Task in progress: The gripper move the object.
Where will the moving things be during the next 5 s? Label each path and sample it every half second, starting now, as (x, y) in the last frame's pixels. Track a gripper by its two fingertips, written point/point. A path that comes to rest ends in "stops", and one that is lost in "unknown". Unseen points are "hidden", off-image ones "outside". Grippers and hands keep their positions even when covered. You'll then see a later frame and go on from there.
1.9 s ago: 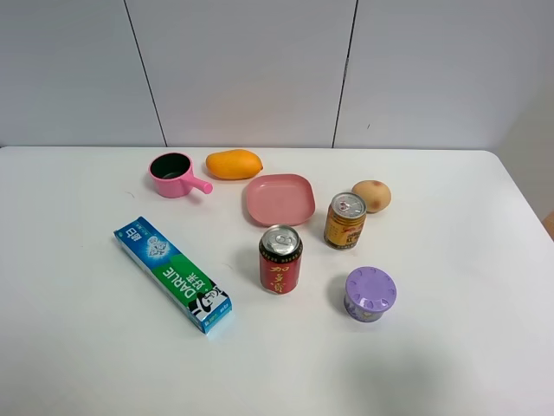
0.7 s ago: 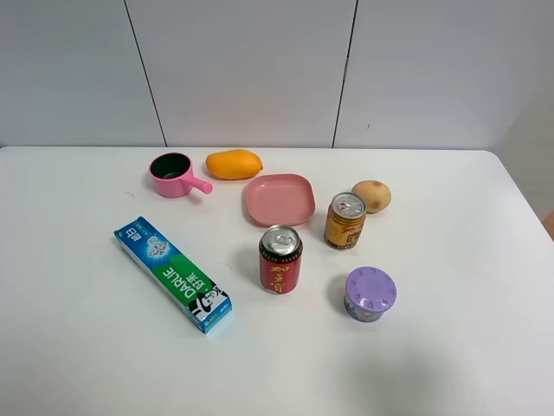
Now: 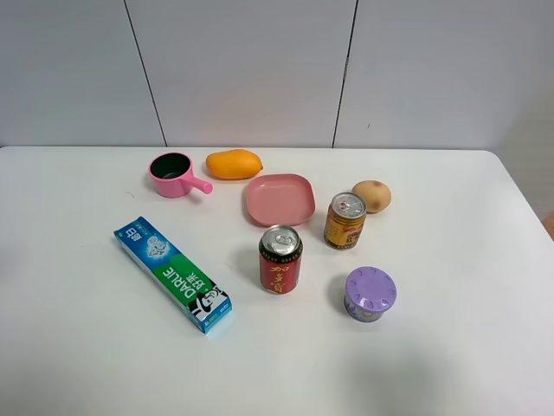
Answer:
black robot gripper: outside (26, 227)/(91, 198) (56, 229)/(119, 201) (87, 231)/(148, 203) (117, 233)/(176, 206) (123, 246)/(180, 220) (129, 259)/(184, 234) (133, 269)/(188, 245) stops

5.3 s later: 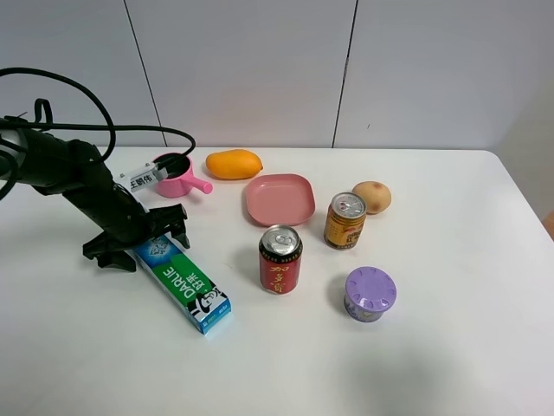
blue and green Darlie toothpaste box: (172, 274) (160, 288) (152, 224) (200, 92) (342, 144) (459, 147) (508, 144) (488, 182) (465, 202) (447, 213) (455, 215)
black robot gripper: (135, 269)/(189, 248) (138, 261)/(175, 252) (124, 188)/(166, 190) (161, 45)/(214, 61) (326, 103)/(363, 124) (446, 126)/(478, 142) (491, 148)/(523, 157) (471, 194)/(498, 201) (448, 209)/(473, 217) (431, 216)/(455, 225) (437, 219)/(461, 227)

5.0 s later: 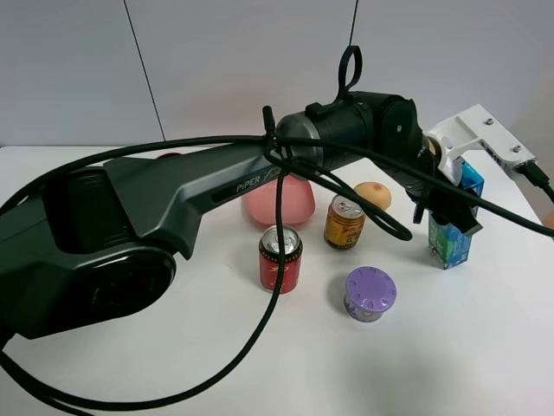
blue and green Darlie toothpaste box: (455, 215) (451, 218) (443, 226) (437, 246) (438, 250) (438, 253) (436, 252) (429, 252) (424, 251) stops
black robot gripper: (437, 219)/(461, 227) (433, 224)/(458, 232) (417, 232)/(432, 248) (394, 238)/(385, 264) (396, 240)/(389, 267) (399, 240)/(395, 266) (401, 237)/(398, 261) (403, 235)/(399, 257) (407, 225)/(401, 245) (414, 206)/(405, 224) outside

